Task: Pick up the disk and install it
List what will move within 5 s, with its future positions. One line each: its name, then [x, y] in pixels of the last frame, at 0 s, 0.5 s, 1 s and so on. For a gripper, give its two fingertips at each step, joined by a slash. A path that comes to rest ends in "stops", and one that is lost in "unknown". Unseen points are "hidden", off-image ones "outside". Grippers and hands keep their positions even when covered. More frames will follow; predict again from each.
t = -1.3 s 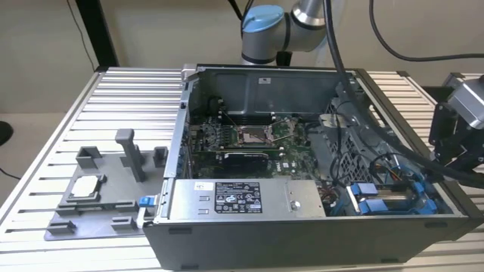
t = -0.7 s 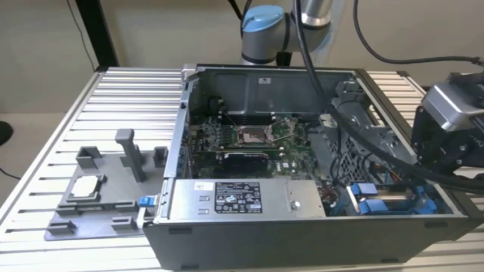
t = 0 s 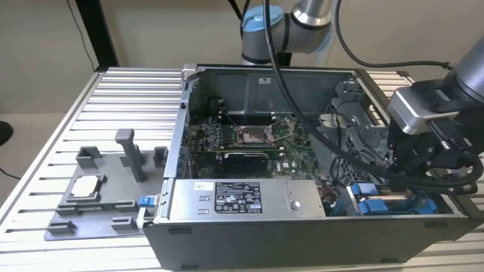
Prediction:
gripper: [393, 178]/[393, 178] [394, 178]/[394, 178] [393, 181]/[393, 181] [390, 179]/[390, 179] [389, 179]/[389, 179] [390, 179]/[390, 179] [390, 180]/[390, 180] [389, 183]/[389, 183] [387, 184]/[387, 184] [384, 152]/[409, 201] [390, 142]/[417, 192]

